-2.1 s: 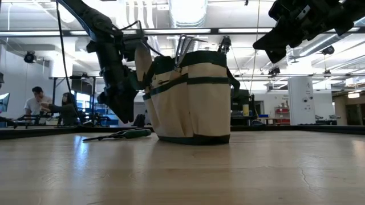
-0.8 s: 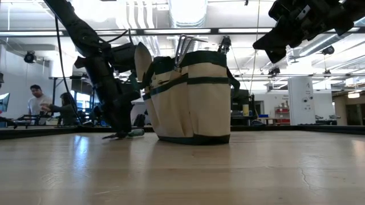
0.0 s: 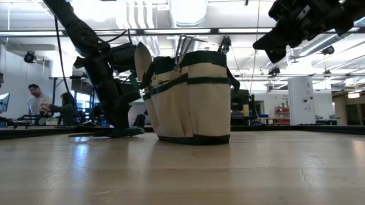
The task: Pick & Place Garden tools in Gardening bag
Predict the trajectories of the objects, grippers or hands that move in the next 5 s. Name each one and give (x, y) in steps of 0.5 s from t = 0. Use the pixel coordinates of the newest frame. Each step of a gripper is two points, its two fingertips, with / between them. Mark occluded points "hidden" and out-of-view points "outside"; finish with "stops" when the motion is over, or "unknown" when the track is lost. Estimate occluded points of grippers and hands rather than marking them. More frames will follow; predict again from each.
green-handled pruning shears: (110, 133) (107, 131) (106, 96) (119, 55) (137, 31) (159, 18) (174, 8) (177, 7) (178, 7) (180, 8) (181, 9)
robot's left gripper: (122, 138)/(123, 138) (118, 134)/(119, 134) (120, 97)/(120, 97) (127, 42)/(128, 42) (141, 19)/(142, 19) outside outside outside outside outside outside
robot's right gripper: (254, 46)/(254, 46) (254, 46)/(254, 46) (254, 46)/(254, 46) (252, 44)/(252, 44) (237, 16)/(237, 16) (218, 5)/(218, 5) outside outside outside outside outside

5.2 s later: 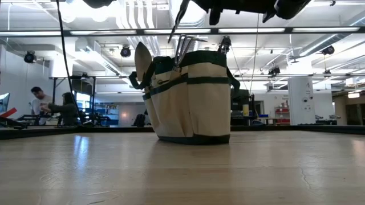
green-handled pruning shears: (182, 10) hidden hidden (225, 16) (228, 10) (233, 11) (234, 17) (230, 19) (228, 25) (227, 34) (219, 42)
robot's left gripper: outside outside outside (184, 4)/outside (153, 20)/(162, 17) (128, 28)/(137, 25) (125, 33)/(135, 31) stops
robot's right gripper: outside outside outside outside outside outside outside outside outside (220, 0)/(221, 1) (211, 9)/(212, 10)

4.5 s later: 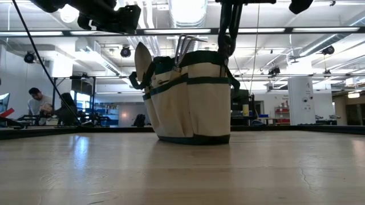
green-handled pruning shears: (227, 34) (219, 42) (211, 50) (209, 58) (215, 69) (219, 75) (219, 77) (218, 78) (218, 75) stops
robot's right gripper: (220, 0)/(221, 1) (211, 9)/(212, 10) (208, 25)/(208, 26) (195, 31)/(196, 32) (207, 50)/(207, 50) (211, 61)/(211, 62) (211, 63)/(212, 63) (208, 65)/(212, 67) (203, 58)/(210, 62) (203, 58)/(209, 61) (208, 63)/(215, 67)

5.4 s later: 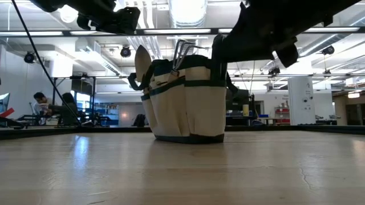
robot's left gripper: (125, 33)/(134, 34) (125, 33)/(134, 34) (125, 33)/(134, 34) (125, 33)/(134, 34) (125, 33)/(134, 34) (125, 33)/(134, 34) (125, 33)/(134, 34) (125, 33)/(134, 34) (127, 33)/(136, 34) (134, 37)/(134, 33) (113, 50)/(111, 46)
robot's right gripper: (217, 55)/(222, 59) (221, 58)/(227, 63) (248, 41)/(250, 47) (282, 57)/(282, 57) (285, 21)/(285, 21) (281, 71)/(281, 71) (281, 90)/(281, 90) stops

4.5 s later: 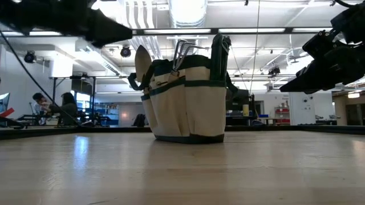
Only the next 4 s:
robot's left gripper: (134, 37)/(134, 33) (113, 50)/(111, 46) (102, 55)/(99, 52) (96, 62)/(92, 58) stops

